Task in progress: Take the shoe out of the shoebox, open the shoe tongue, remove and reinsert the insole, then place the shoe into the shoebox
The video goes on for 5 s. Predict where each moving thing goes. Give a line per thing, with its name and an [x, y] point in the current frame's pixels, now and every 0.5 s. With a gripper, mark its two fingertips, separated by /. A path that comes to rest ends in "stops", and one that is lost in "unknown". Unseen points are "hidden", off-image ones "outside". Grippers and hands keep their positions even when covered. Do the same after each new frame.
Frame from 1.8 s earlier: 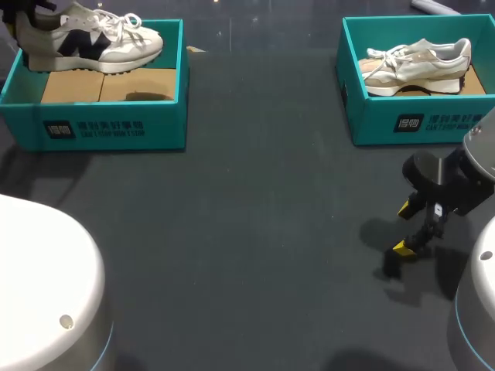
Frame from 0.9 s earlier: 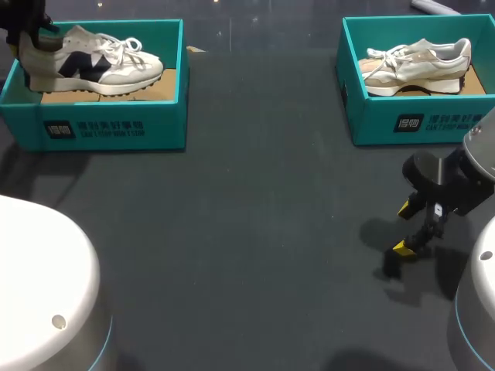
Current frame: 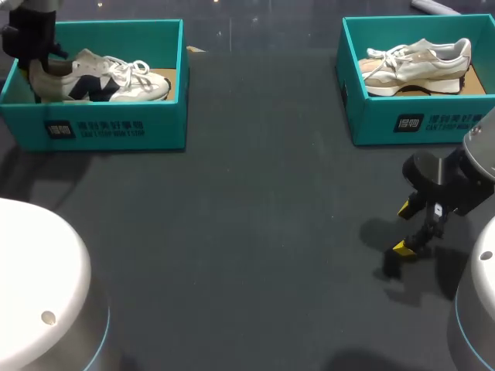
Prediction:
white sneaker with navy logo: [98, 84] [101, 95] [103, 100] [104, 102] stops
robot's left gripper: [34, 82]/[28, 80] [37, 94]/[32, 91] [41, 100]/[36, 98] [44, 100]/[38, 98] [45, 106]/[39, 104] [45, 108]/[39, 106] [50, 109]/[36, 104] [51, 100]/[29, 95] [54, 79]/[14, 70] [35, 54]/outside [24, 42]/outside

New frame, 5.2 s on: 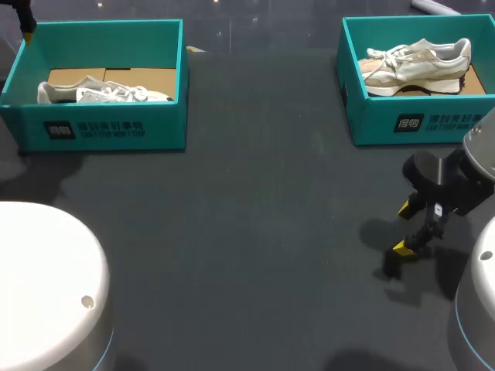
robot's right gripper: [397, 253]/[401, 221] [406, 192]/[420, 166] [418, 137]/[433, 117] [426, 100]/[450, 82] [426, 67]/[462, 57] [432, 47]/[473, 36] [426, 39]/[466, 28] [430, 38]/[470, 30] [428, 38]/[468, 31] [434, 36]/[473, 31] [440, 42]/[477, 38]

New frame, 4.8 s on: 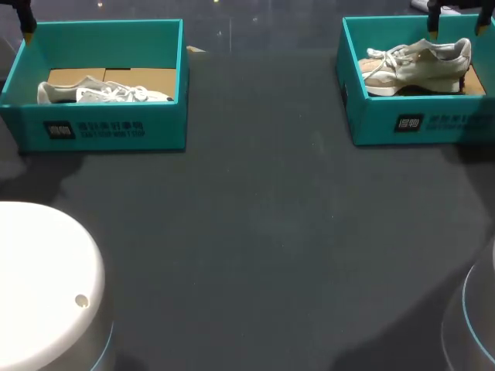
robot's right gripper: [436, 39]/[474, 34] [442, 44]/[479, 40] [441, 43]/[478, 39] [448, 45]/[485, 43] [453, 55]/[487, 53] [449, 63]/[481, 61] [453, 67]/[478, 66] [452, 71]/[475, 70] [452, 69]/[476, 68] [454, 71]/[472, 71] [459, 73]/[468, 72]

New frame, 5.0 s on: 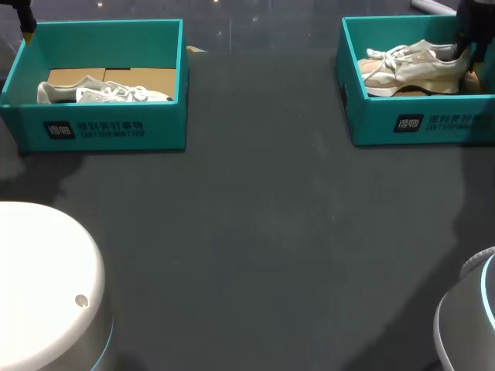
white and beige sneaker: [413, 70] [415, 66] [418, 58] [423, 43] [424, 28] [425, 11] [423, 1] [412, 3] [394, 14] [372, 36] [357, 52]
robot's right gripper: [459, 73]/[468, 72] [462, 67]/[471, 67] [470, 56]/[477, 56] [477, 44]/[484, 43] [481, 25]/[489, 25] [486, 8]/[493, 8] outside outside [463, 11]/[473, 11] [440, 39]/[450, 39] [427, 59]/[436, 59]

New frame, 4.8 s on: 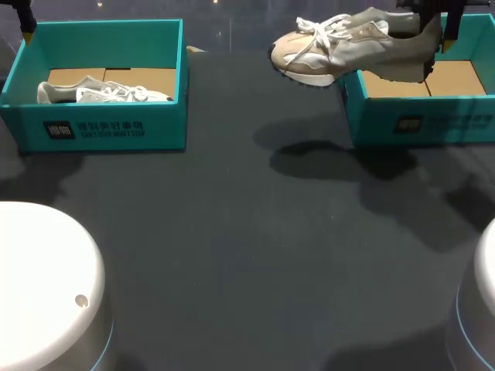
white and beige sneaker: [357, 49] [356, 57] [352, 69] [339, 95] [323, 126] [291, 172] [277, 195] [276, 210] [269, 230] [267, 240] [267, 245]
robot's right gripper: [428, 52]/[438, 52] [428, 60]/[438, 60] [422, 77]/[432, 77] [403, 115]/[412, 115] [402, 122]/[412, 122] [364, 172]/[373, 171] [352, 193]/[361, 193] [347, 216]/[356, 216] [343, 227]/[352, 227] [338, 239]/[347, 239] [337, 246]/[346, 247]

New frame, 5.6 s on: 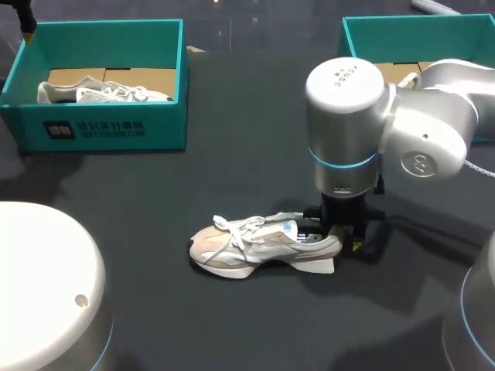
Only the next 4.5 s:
robot's right gripper: [334, 247]/[350, 247] [312, 240]/[351, 240] [312, 221]/[355, 211] [332, 223]/[367, 204] [353, 210]/[375, 186] [373, 214]/[377, 188] [401, 221]/[400, 192] [409, 232]/[408, 199] [414, 234]/[412, 201] [412, 249]/[409, 212]

